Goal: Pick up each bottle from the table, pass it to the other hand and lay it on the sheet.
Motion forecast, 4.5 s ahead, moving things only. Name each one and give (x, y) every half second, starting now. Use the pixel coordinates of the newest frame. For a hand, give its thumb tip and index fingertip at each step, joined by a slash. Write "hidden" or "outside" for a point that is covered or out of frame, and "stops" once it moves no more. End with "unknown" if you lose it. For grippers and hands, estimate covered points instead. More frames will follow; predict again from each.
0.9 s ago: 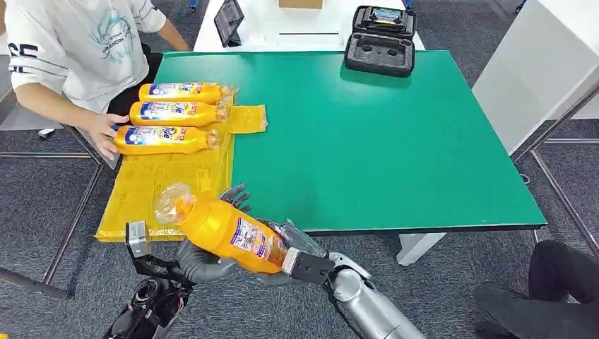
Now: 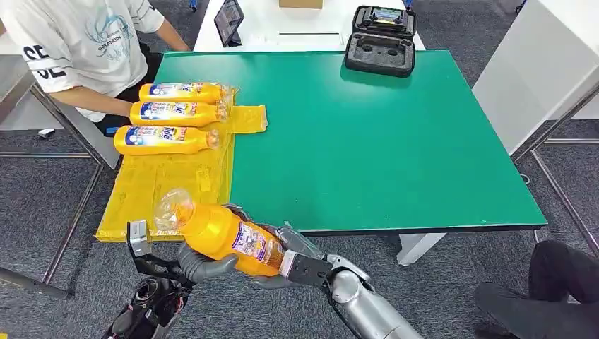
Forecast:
orange detergent bottle: (225, 238) (225, 239) (216, 231) (180, 205) (154, 183) (157, 174) (174, 173) (167, 176) (160, 180) (155, 182)
left robot hand: (238, 257)/(230, 204) (239, 258)/(233, 206) (232, 248)/(222, 201) (201, 217)/(170, 192) (174, 195)/(134, 174) (167, 189)/(150, 160) (171, 188)/(193, 154) (167, 191)/(187, 158) (162, 193)/(182, 163) (159, 195)/(179, 166)
right robot hand: (252, 278)/(250, 222) (252, 278)/(252, 221) (262, 265)/(258, 206) (283, 237)/(266, 190) (293, 228)/(271, 185) (292, 234)/(270, 192) (288, 242)/(266, 202) (285, 244)/(262, 206) (281, 247)/(258, 210) (279, 249)/(256, 213)

